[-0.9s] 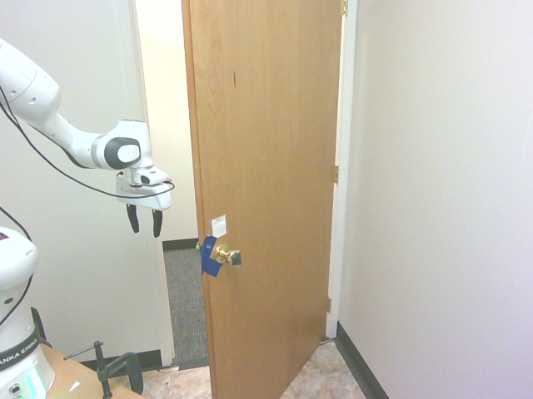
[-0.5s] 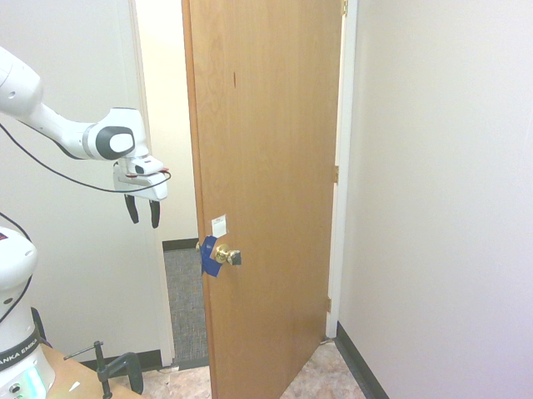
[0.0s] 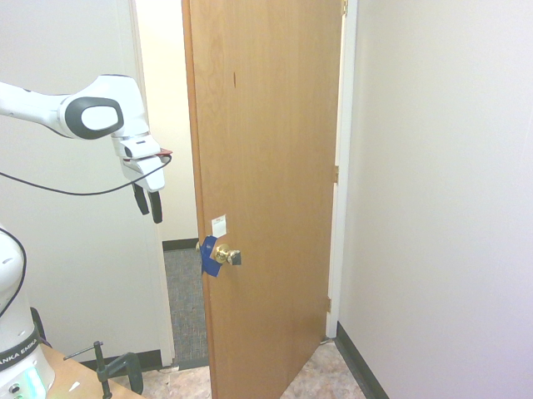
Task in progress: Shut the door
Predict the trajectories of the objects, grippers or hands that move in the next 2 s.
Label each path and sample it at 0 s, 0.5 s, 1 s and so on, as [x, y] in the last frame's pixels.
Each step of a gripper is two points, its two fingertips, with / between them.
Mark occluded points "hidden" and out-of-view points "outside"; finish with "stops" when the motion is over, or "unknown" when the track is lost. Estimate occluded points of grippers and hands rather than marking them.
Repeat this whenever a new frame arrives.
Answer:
wooden door with brass knob: [266, 188] [266, 188] [262, 188] [243, 175] [242, 170]
robot gripper: [146, 214]/[158, 223] [203, 239]/[209, 246] [227, 249]/[231, 256] [157, 201]/[170, 205] [144, 190]/[156, 191]

